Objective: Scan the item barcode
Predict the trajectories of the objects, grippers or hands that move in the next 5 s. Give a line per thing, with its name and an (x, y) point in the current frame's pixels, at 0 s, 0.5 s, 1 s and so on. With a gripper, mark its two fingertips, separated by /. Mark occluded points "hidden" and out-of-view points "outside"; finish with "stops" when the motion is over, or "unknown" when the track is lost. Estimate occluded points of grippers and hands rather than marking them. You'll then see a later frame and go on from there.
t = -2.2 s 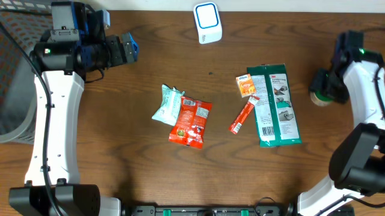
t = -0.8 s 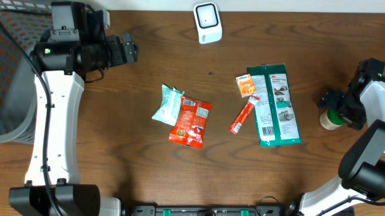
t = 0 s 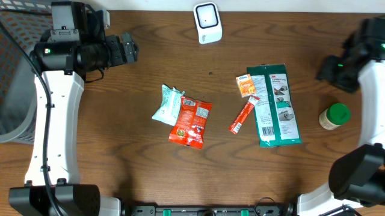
red stick sachet: (244, 115) (244, 115) (244, 115) (244, 115) (244, 115) (244, 115) (244, 115) (244, 115) (244, 115) (244, 115) (249, 123)
robot's right gripper: (315, 75)/(333, 83) (242, 76)/(245, 76) (242, 84)/(242, 84) (244, 89)/(244, 89) (240, 90)/(240, 90) (229, 96)/(229, 96) (223, 89)/(229, 88) (260, 91)/(280, 94) (245, 109)/(252, 112) (235, 113)/(244, 117) (247, 124)/(247, 124)

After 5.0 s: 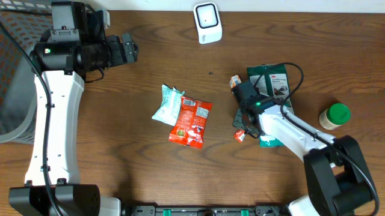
red stick sachet: (249, 123) (249, 123) (249, 123) (248, 123) (248, 124) (245, 123) (239, 121) stops
robot's right gripper: (247, 124)/(247, 124) (212, 123)/(218, 124) (186, 116)/(209, 116) (217, 118)/(233, 120) (240, 125)/(253, 130) (229, 132)/(235, 135) (198, 142)/(205, 144) (237, 117)/(237, 117) (250, 105)/(250, 105) (254, 99)/(254, 99) (250, 104)/(250, 104)

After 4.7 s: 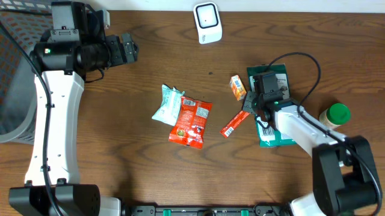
red stick sachet: (239, 121) (237, 123) (228, 131) (212, 152) (212, 152) (212, 152) (213, 149) (214, 148) (214, 148) (214, 146) (215, 150)
robot's right gripper: (252, 102)/(252, 102) (250, 110)/(250, 110) (244, 124)/(244, 124) (229, 139)/(229, 139) (203, 159)/(203, 159) (204, 165)/(204, 165) (209, 150)/(209, 150) (217, 156)/(229, 131) (222, 155)/(226, 144) (224, 150)/(225, 146) (226, 152)/(226, 152)

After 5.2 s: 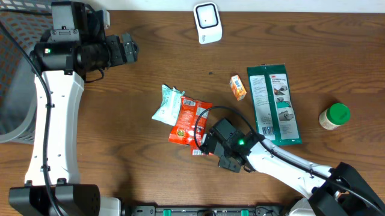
red stick sachet: (215, 151) (200, 154) (199, 121) (224, 136) (235, 146) hidden hidden (235, 143) stops
robot's right gripper: (226, 156)/(226, 156) (214, 161)/(214, 161) (207, 130)/(207, 130) (211, 89)/(211, 89) (220, 112)/(232, 108) (226, 153)/(226, 153) (225, 160)/(225, 160) (212, 129)/(213, 128) (232, 137)/(235, 135) (242, 155)/(248, 149) (241, 152)/(247, 146)

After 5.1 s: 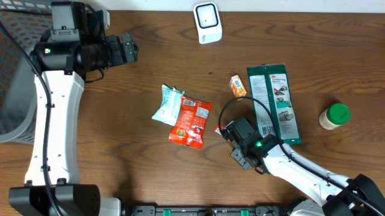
red stick sachet: (235, 143) (233, 143) (216, 129) (211, 85) (208, 34) (209, 6) (211, 19) (208, 27) (213, 26) (214, 21) (219, 7)
robot's right gripper: (241, 152)/(247, 147) (241, 151)/(241, 151) (221, 142)/(221, 142) (213, 99)/(213, 99) (202, 36)/(202, 36) (210, 6)/(210, 6) (214, 35)/(214, 35) (209, 38)/(209, 38) (214, 38)/(214, 38) (215, 30)/(215, 30) (220, 16)/(220, 16)

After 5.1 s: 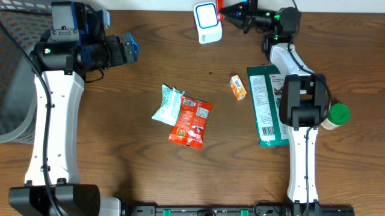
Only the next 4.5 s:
red stick sachet: (220, 5) (229, 4) (282, 83) (301, 118) (308, 130) (309, 130) (318, 125) (325, 121) hidden hidden
robot's right gripper: (222, 11)/(222, 11) (231, 9)/(231, 9) (294, 60)/(294, 60) (303, 84)/(308, 85) (299, 112)/(299, 112) (304, 133)/(304, 133) (316, 129)/(316, 129) (321, 120)/(321, 120) (300, 100)/(310, 101) (260, 82)/(260, 82)

